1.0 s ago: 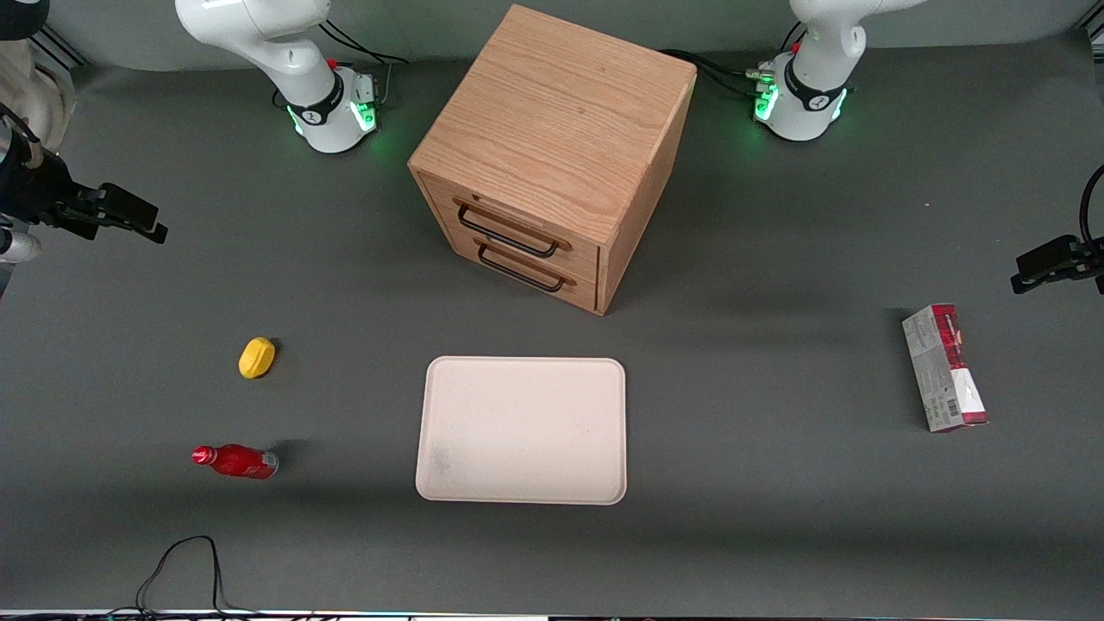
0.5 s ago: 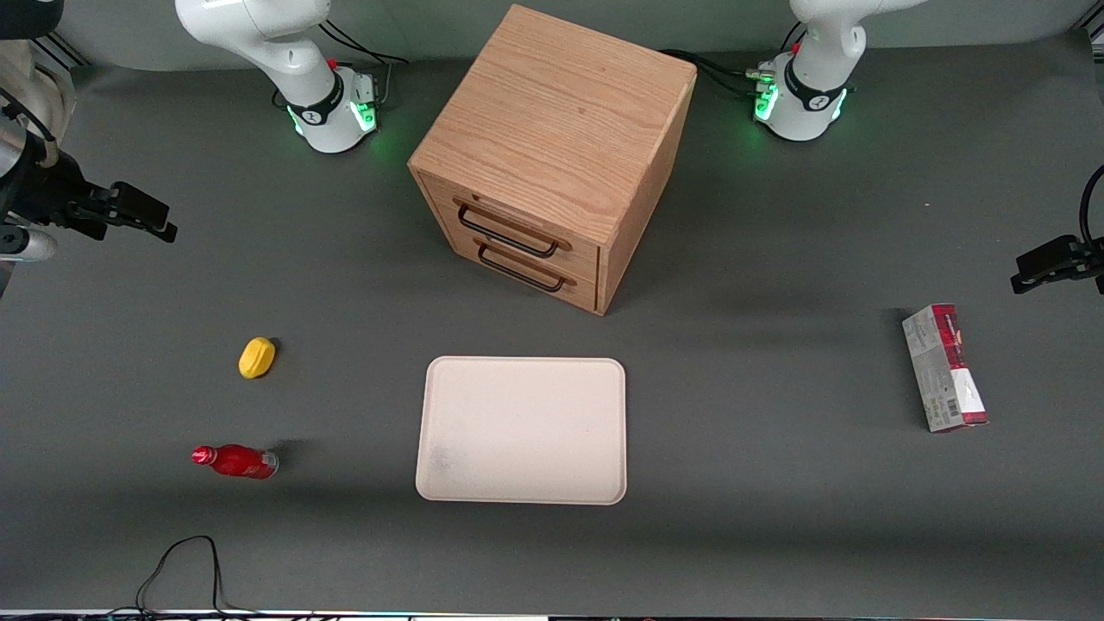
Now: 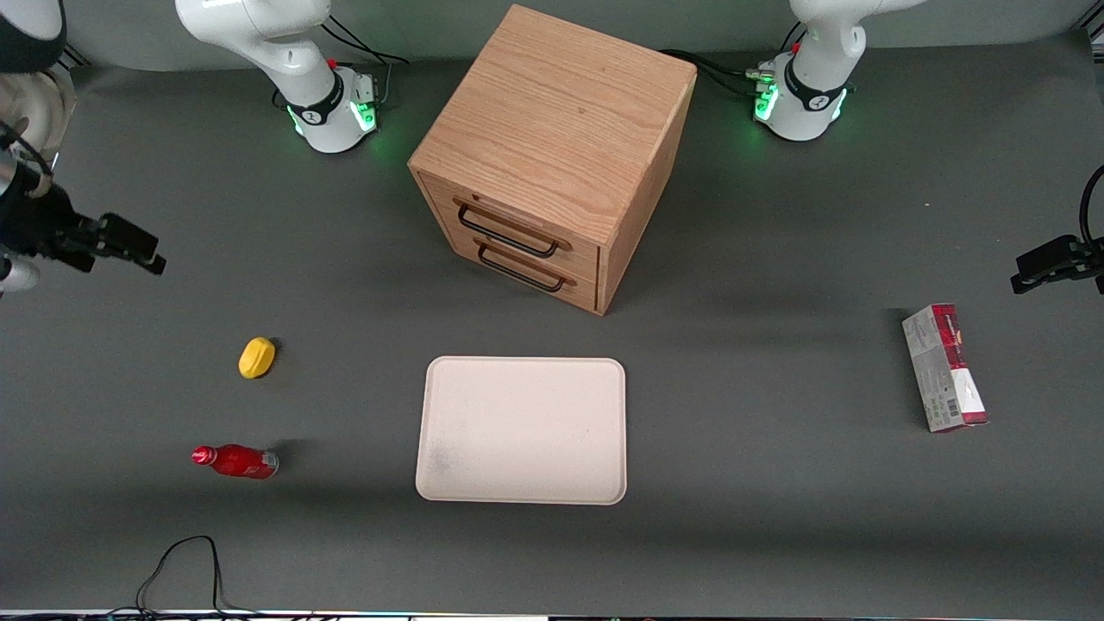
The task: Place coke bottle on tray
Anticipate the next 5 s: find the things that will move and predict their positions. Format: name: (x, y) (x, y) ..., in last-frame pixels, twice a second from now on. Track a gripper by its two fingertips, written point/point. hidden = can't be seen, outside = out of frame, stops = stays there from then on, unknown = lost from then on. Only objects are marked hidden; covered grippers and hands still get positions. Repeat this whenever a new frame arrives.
red coke bottle: (238, 461) (238, 461) (238, 461) (238, 461) (238, 461) (238, 461) (233, 462) (312, 453) (391, 445) (433, 446) (428, 453)
gripper: (97, 266)/(162, 268) (102, 401)/(166, 403) (149, 461)/(207, 460) (174, 464)/(228, 459) (194, 462)/(231, 458) (207, 461)/(224, 459) (187, 459)/(206, 458) (258, 409)/(279, 411) (363, 418)/(383, 421) (414, 436)/(432, 438) (409, 452)/(436, 454)

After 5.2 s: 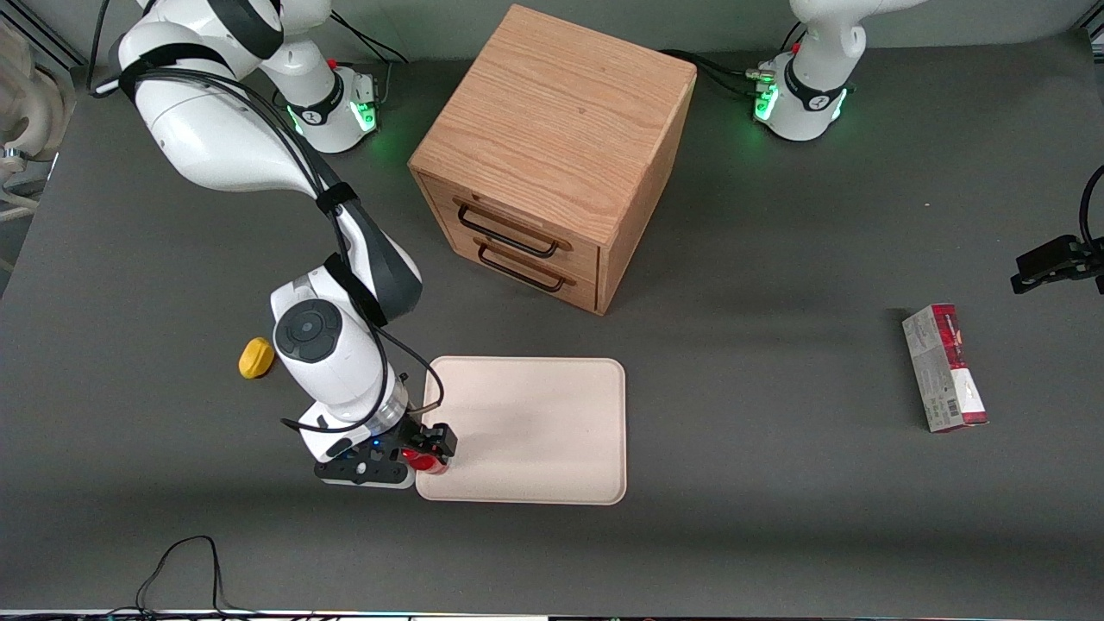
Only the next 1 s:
gripper: (398, 457)/(444, 460) (320, 444)/(379, 447) (174, 392)/(239, 390)

